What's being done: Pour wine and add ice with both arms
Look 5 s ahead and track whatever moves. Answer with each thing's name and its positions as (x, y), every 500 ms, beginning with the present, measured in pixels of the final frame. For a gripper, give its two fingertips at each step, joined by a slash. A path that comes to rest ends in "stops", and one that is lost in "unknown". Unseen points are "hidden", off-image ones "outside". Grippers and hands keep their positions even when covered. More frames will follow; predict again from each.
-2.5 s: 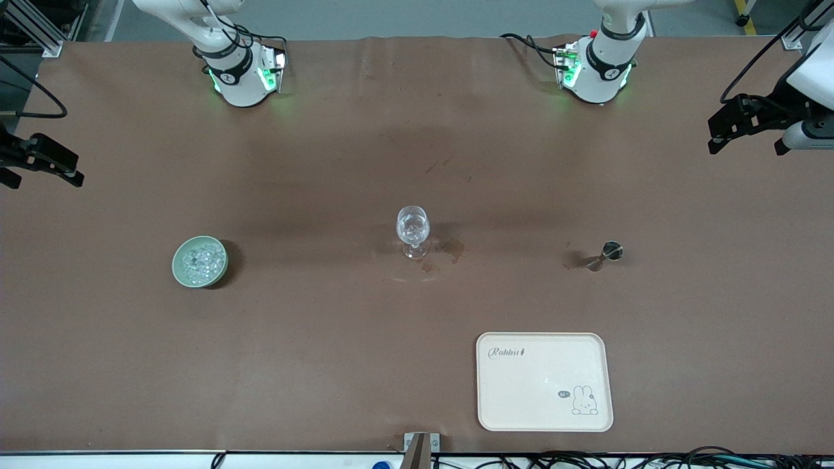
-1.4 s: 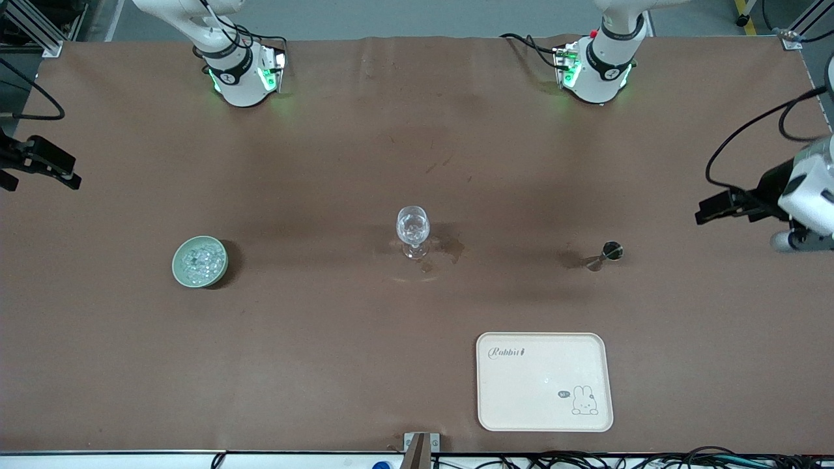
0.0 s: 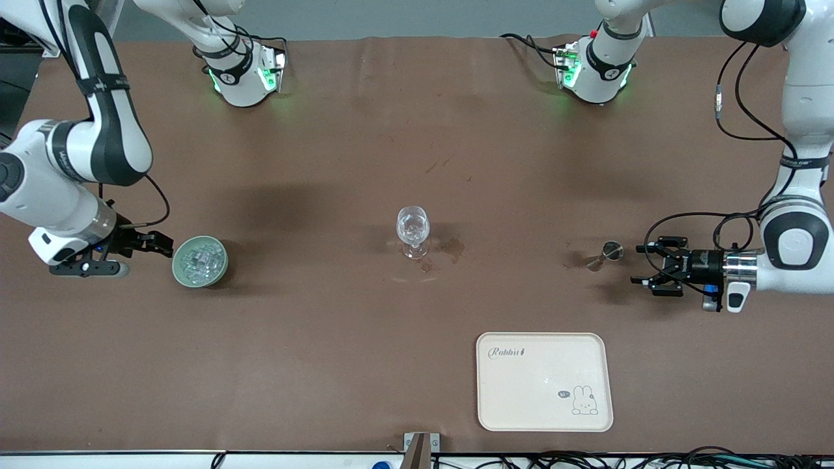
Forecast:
steel jigger: (606, 255) (606, 255) (606, 255) (606, 255) (606, 255) (606, 255) (606, 256) (602, 257) (585, 257) (556, 254) (516, 246)
clear ice cube: (203, 258) (203, 258) (203, 258) (203, 258) (202, 258) (186, 262) (138, 271) (95, 271) (89, 231) (78, 206) (67, 200)
robot's left gripper: (631, 279)/(636, 250) (618, 278)/(621, 250) (607, 272)/(609, 248) (603, 270)/(604, 249) (600, 269)/(601, 250) (598, 267)/(600, 251) (597, 265)/(598, 252) (597, 263)/(597, 256) (577, 266)/(578, 258) (554, 264)/(555, 256) (506, 254)/(508, 246)
robot's right gripper: (131, 254)/(168, 253) (155, 260)/(188, 261) (179, 263)/(209, 265) (193, 259)/(208, 260) (197, 256)/(205, 257) (179, 260)/(187, 261) (126, 272)/(136, 273) (81, 271)/(94, 271) (87, 226)/(101, 225) (72, 203)/(87, 202) (61, 194)/(75, 194)

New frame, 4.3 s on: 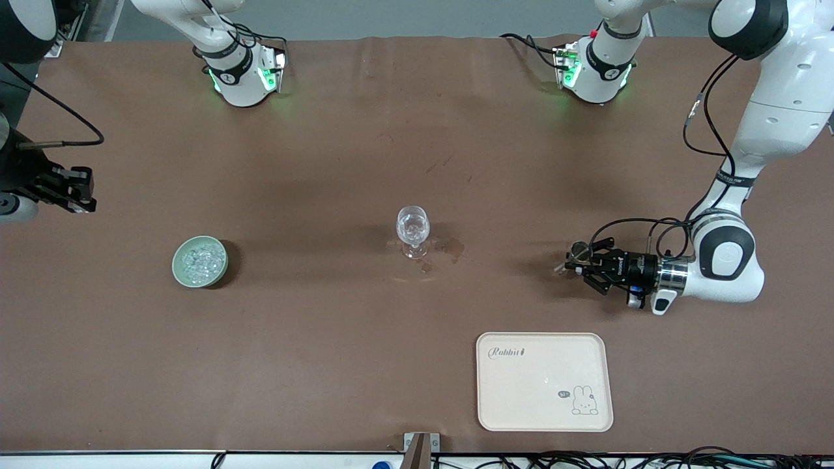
steel jigger: (573, 255) (534, 251) (492, 240) (453, 227) (436, 218) (432, 213) (429, 212) stops
clear ice cube: (83, 211) (71, 201) (62, 199) stops
robot's left gripper: (565, 264)/(566, 257) (525, 259)/(526, 251) (490, 250)/(492, 241) (449, 237)/(450, 228) (440, 226)/(441, 218) (439, 222)/(440, 213) stops
robot's right gripper: (78, 207)/(93, 207) (68, 197)/(82, 196) (54, 194)/(68, 194) stops

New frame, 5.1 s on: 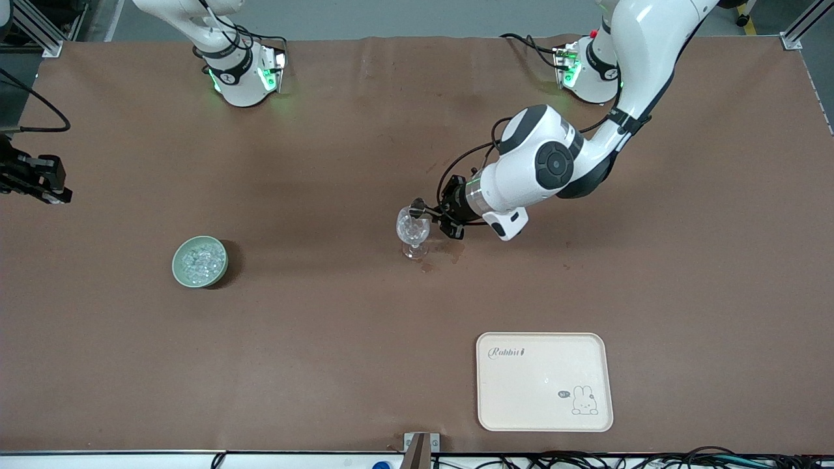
steel jigger: (425, 211) (426, 217) (454, 251) (498, 293) (544, 335) (574, 362) stops
clear ice cube: (59, 202) (59, 202) (59, 202) (125, 207) (194, 212) (278, 219) (358, 223) (395, 223) (419, 225) (421, 223) (415, 229)
robot's left gripper: (435, 220)/(435, 211) (437, 228)/(438, 220) (460, 261)/(459, 251) (515, 332)/(513, 322) (558, 363)/(554, 354) (571, 370)/(566, 362) (569, 368)/(565, 360) (573, 373)/(565, 356) (598, 385)/(581, 354) (637, 359)/(631, 321) (649, 315)/(676, 290)
robot's right gripper: (55, 198)/(68, 197) (55, 198)/(69, 197) (55, 199)/(69, 198) (81, 203)/(95, 202) (165, 204)/(178, 204) (271, 217)/(282, 218) (347, 220)/(357, 222) (381, 222)/(390, 225) (404, 223)/(413, 225) (411, 216)/(421, 218) (402, 213)/(429, 219)

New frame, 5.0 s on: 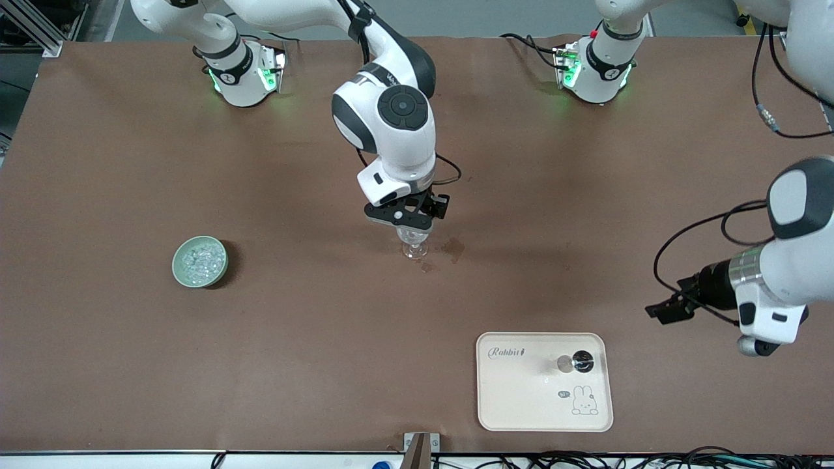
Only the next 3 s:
robot's left gripper: (650, 311)/(679, 287) (700, 265)/(752, 256) (714, 201)/(776, 198) (701, 148)/(758, 145) (691, 151)/(748, 149) (686, 158)/(743, 157) (682, 157)/(739, 156)
robot's right gripper: (401, 212)/(429, 219) (373, 215)/(411, 225) (266, 242)/(308, 252) (139, 248)/(183, 255) (90, 233)/(134, 240) (48, 214)/(97, 215) (16, 186)/(72, 186)

